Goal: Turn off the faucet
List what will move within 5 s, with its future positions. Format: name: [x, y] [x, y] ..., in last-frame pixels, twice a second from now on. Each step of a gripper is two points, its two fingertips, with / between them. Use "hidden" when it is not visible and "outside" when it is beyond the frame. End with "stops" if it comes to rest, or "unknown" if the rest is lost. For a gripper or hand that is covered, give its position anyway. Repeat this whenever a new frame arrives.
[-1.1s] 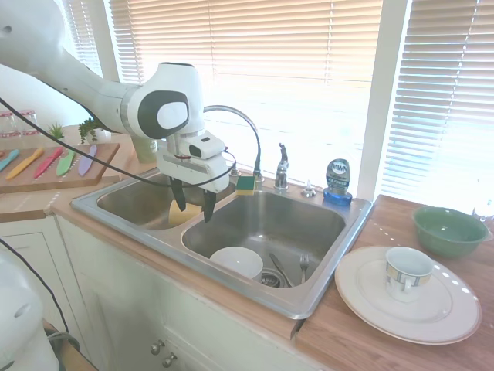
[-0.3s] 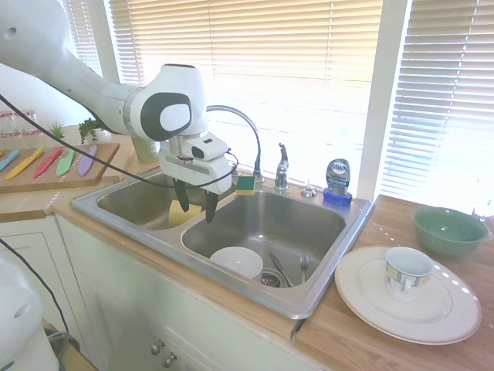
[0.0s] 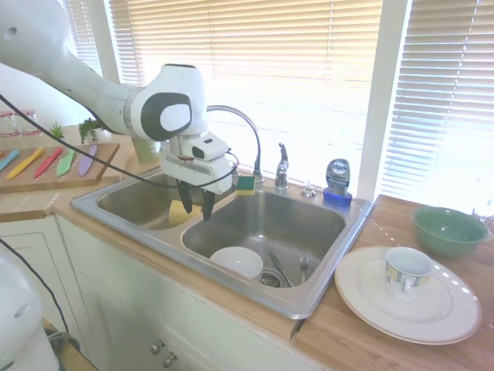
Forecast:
robot gripper: [189, 213]/[206, 220] [203, 202]/[211, 205] [230, 175]/[234, 176] [261, 144]/[264, 145] [269, 143]/[272, 144] [274, 148]/[276, 149] [263, 170]/[266, 170] [260, 164]/[263, 165] [276, 141]/[278, 141] [273, 147]/[276, 148] [271, 154]/[274, 154]

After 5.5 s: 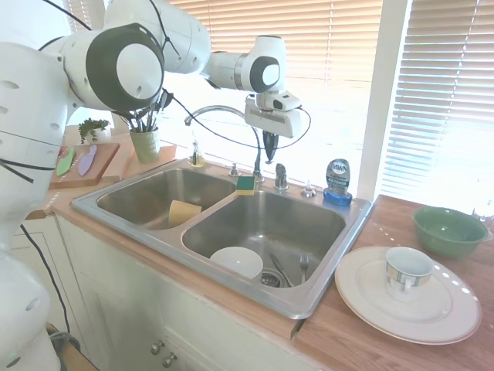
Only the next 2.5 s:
robot gripper: [269, 160]/[272, 161] [266, 161]/[268, 162] [257, 166]/[260, 167] [235, 183]/[238, 184] [203, 199]/[206, 200] [189, 204]/[193, 205]

